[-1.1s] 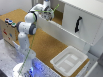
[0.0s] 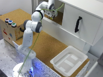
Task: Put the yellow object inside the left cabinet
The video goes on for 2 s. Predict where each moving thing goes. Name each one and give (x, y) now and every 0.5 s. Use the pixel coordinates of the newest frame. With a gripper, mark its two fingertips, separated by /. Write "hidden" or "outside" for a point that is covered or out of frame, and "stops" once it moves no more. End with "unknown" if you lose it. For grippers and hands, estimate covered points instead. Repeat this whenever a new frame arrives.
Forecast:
gripper: (52, 17)/(50, 16) (51, 19)/(46, 17) (46, 27)/(41, 25) (43, 35)/(38, 32) (42, 35)/(37, 32)

